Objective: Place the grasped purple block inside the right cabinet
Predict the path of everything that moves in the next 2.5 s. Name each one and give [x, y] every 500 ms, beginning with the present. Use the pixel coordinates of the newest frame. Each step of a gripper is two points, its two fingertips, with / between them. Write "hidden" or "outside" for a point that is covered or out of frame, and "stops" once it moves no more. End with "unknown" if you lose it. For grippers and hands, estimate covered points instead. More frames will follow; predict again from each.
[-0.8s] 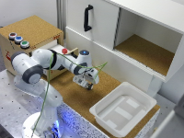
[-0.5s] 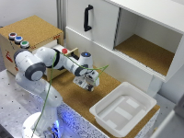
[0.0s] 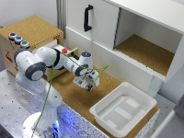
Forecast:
gripper: [92, 86]/[86, 83] [92, 84]/[89, 83] [95, 76]/[93, 74] [103, 65]/[101, 63] [113, 57]/[110, 55] [130, 56]/[128, 55]

